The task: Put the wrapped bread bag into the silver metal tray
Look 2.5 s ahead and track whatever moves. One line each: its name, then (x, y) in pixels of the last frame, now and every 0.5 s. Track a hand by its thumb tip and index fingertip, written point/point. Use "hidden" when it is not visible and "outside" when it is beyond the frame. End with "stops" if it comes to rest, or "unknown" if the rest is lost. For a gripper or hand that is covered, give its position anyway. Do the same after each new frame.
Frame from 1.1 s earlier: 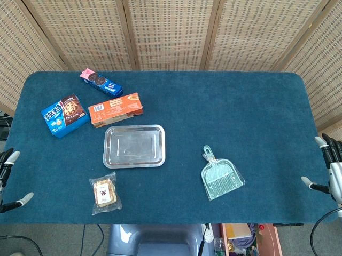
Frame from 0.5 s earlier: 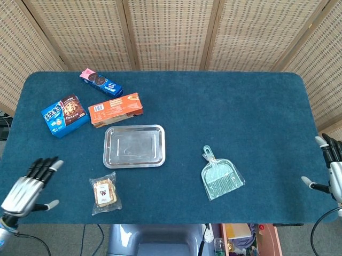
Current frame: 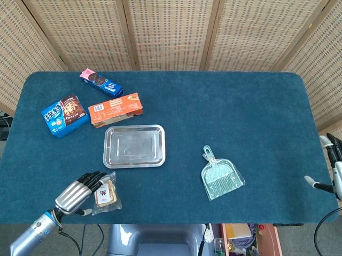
wrapped bread bag: (105, 194) (105, 196) (108, 166) (126, 141) (130, 145) (130, 145)
left hand: (91, 211)/(109, 178) (99, 209)/(109, 185) (104, 179)/(110, 154) (121, 151)/(127, 128) (122, 153)/(133, 115) (54, 161)/(44, 120)

